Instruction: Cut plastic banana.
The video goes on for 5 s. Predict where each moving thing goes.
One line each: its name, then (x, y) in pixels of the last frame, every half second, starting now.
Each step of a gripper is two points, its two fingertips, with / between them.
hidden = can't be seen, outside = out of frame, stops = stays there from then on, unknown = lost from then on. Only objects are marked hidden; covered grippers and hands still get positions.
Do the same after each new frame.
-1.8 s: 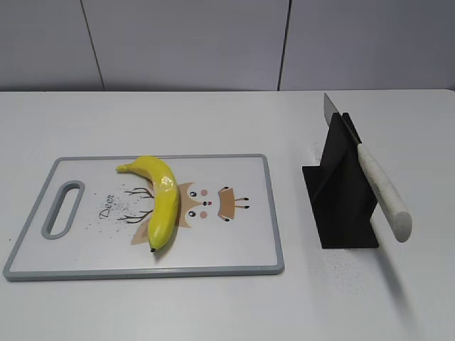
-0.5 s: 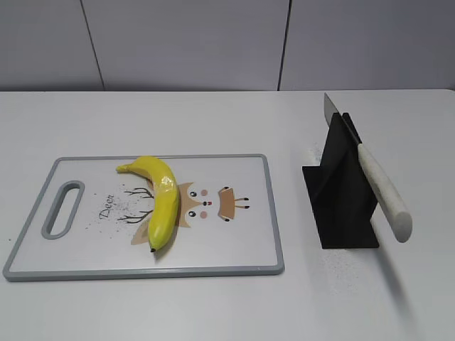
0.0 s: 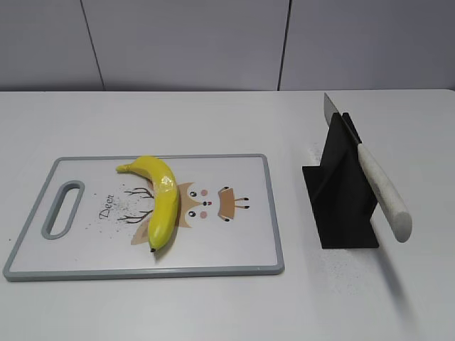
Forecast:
white-handled knife: (365, 163) (365, 163) (365, 163) (365, 163) (365, 163) (366, 162) (364, 130) (320, 111) (258, 108) (199, 111) (159, 121)
robot's left gripper: outside outside outside outside outside outside outside outside outside outside (73, 80)/(78, 121)
robot's right gripper: outside outside outside (379, 188)/(431, 182) (364, 218)/(408, 212) (373, 218)/(388, 216) (382, 171)/(398, 171) (369, 79)/(384, 79) (335, 95)/(343, 87) (273, 123)/(276, 114) (245, 119)/(245, 110)

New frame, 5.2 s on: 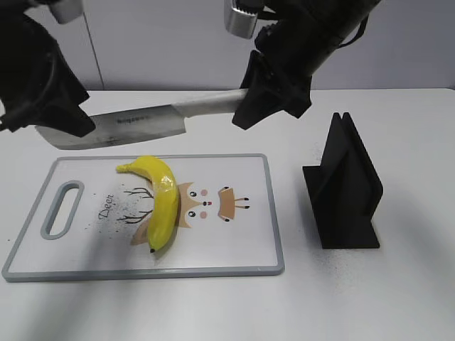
white-handled knife: (152, 121) (158, 125) (172, 140) (184, 166) (183, 164) (176, 122) (187, 103) (214, 70) (242, 37) (299, 33) (375, 65)
robot's left gripper: (85, 95)/(88, 132) (94, 136)/(94, 142) (111, 150)/(111, 152) (131, 192)/(131, 193) (130, 189)/(131, 190) (110, 134)/(110, 135) (112, 110)/(115, 136) (93, 63)/(109, 100) outside outside outside
robot's right gripper: (240, 122)/(239, 114) (237, 129)/(236, 121) (249, 133)/(249, 125) (259, 199)/(258, 192) (256, 175)/(255, 168) (261, 117)/(259, 108) (264, 116)/(263, 108) (281, 115)/(281, 107) (288, 58)/(296, 53) (325, 63)/(337, 61) (400, 103)/(415, 102)

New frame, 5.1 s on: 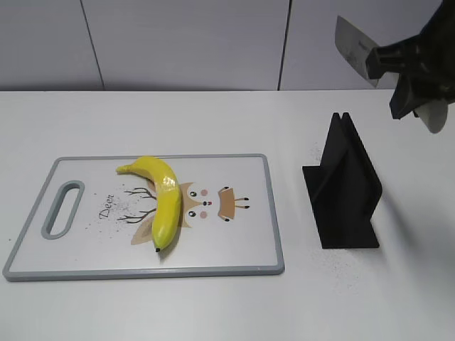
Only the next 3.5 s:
white-handled knife: (387, 71) (375, 114) (371, 152) (369, 158) (368, 165) stops
robot's right gripper: (400, 112)/(415, 112) (383, 152)/(397, 153) (383, 192)/(397, 193) (363, 205)/(417, 209) outside outside stops

